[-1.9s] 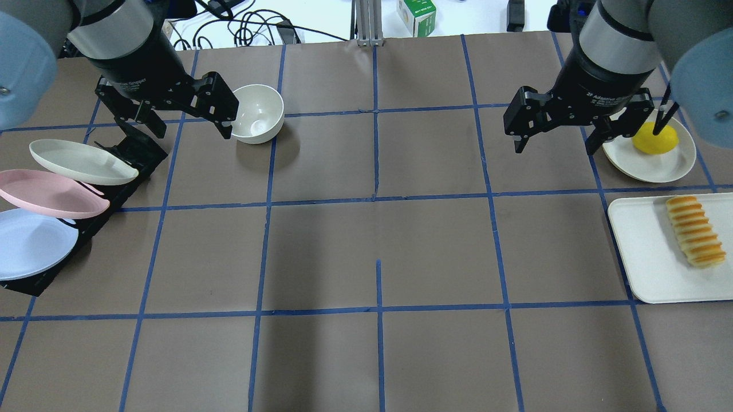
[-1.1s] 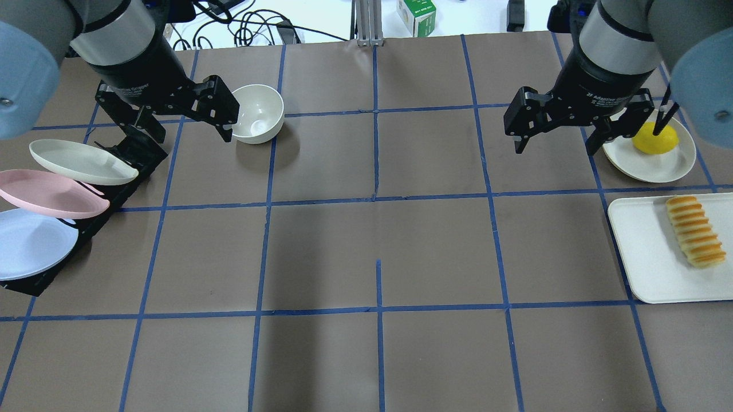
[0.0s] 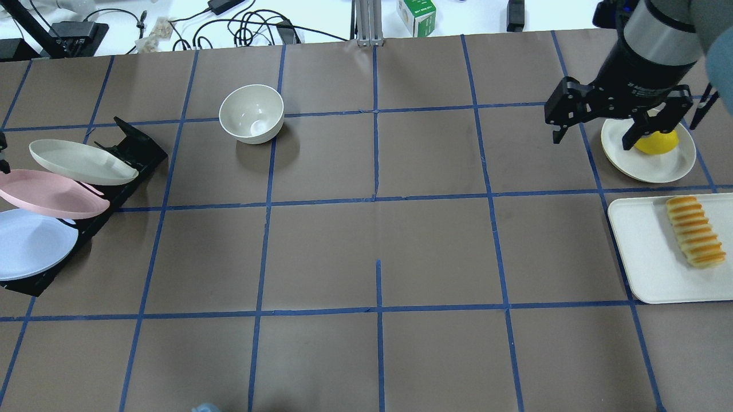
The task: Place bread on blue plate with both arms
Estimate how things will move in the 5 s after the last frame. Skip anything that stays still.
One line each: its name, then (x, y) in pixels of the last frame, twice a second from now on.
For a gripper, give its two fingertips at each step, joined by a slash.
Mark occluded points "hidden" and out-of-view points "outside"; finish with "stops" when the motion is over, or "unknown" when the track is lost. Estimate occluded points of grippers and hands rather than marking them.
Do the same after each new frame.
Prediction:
ridged bread loaf: (695, 230) (695, 230) (695, 230) (695, 230) (695, 230) (696, 231) (696, 231) (699, 213) (686, 187) (643, 164) (613, 149)
robot's left gripper: outside/(4, 170) outside outside outside outside outside outside outside outside outside outside
robot's right gripper: (556, 139)/(620, 145) (633, 157)/(691, 163) (690, 176)/outside (691, 202)/outside (677, 220)/(723, 223) (672, 227)/(717, 229) (680, 229)/(702, 230) (692, 213)/(700, 213) (681, 178)/(687, 178) (627, 147)/(633, 147) (604, 147)/(610, 147)

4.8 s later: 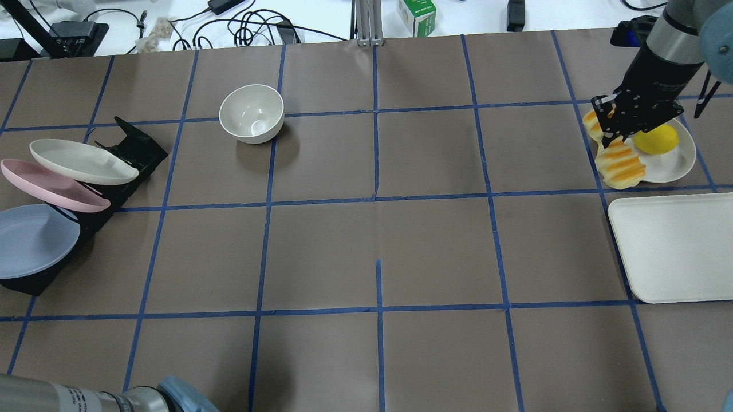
blue plate: (25, 241) (25, 241) (25, 241) (25, 241) (25, 239) (22, 239) (15, 243) (3, 249) (20, 242) (96, 232) (235, 203)
robot's left gripper: outside outside outside outside outside outside outside outside outside (28, 255)/(28, 255) (181, 220)/(181, 220)

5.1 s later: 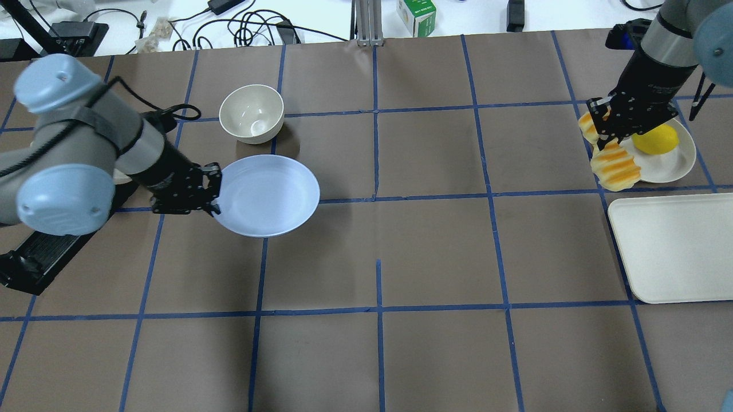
ridged bread loaf: (610, 150) (610, 150) (606, 149) (560, 150) (467, 171) (419, 189) (379, 207) (376, 211) stops
blue plate: (266, 196) (337, 192) (371, 204) (375, 209) stops
robot's left gripper: (212, 214)/(212, 214) (296, 208)/(296, 208) (333, 227)/(333, 227) (324, 209)/(343, 195) (216, 152)/(266, 141) (139, 126)/(201, 120) (136, 133)/(198, 124) (170, 130)/(230, 133) (146, 108)/(206, 114) (155, 114)/(216, 116) (161, 113)/(222, 115)
robot's right gripper: (601, 148)/(607, 148) (601, 149)/(607, 149) (599, 148)/(605, 148) (551, 147)/(557, 147) (462, 164)/(468, 164) (399, 184)/(404, 185) (374, 199)/(379, 200) (365, 209)/(369, 210) (355, 211)/(382, 216) (351, 195)/(391, 204) (393, 155)/(439, 164)

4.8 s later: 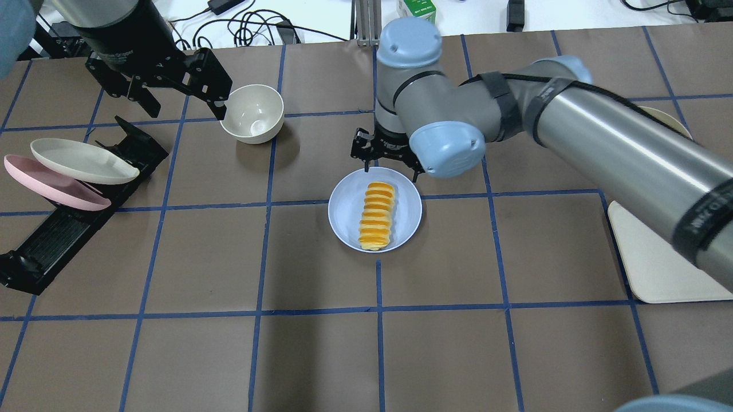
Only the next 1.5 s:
robot's right gripper: (370, 169)/(413, 179) (444, 139)/(496, 145) (484, 137)/(544, 141) (514, 138)/(577, 142)

